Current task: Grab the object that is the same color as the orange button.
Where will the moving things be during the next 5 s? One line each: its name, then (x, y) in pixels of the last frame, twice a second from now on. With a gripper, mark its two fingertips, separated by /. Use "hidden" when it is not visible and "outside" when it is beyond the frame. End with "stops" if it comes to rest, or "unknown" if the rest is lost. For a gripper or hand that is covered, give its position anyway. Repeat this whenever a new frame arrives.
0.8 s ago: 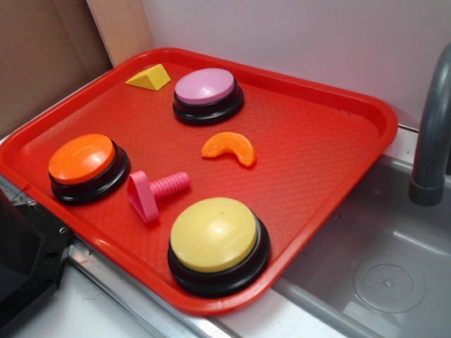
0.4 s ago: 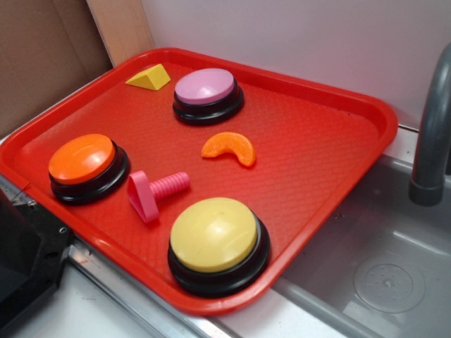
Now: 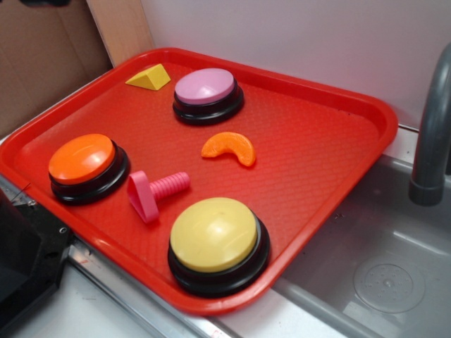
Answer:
orange toy fruit slice: (230, 147) (230, 147) (230, 147) (230, 147) (231, 147) (234, 146) (240, 141) (240, 137) (221, 120) (195, 59) (180, 23)
robot's right gripper: (2, 13)/(53, 16) (98, 69)/(169, 52) (186, 130)/(246, 105) (218, 168)/(272, 148) (230, 176)/(282, 156) (235, 173)/(284, 152) (246, 168)/(275, 155) (250, 163)/(274, 152) (224, 143)/(249, 136) (193, 84)/(221, 82) (147, 24)/(172, 24)

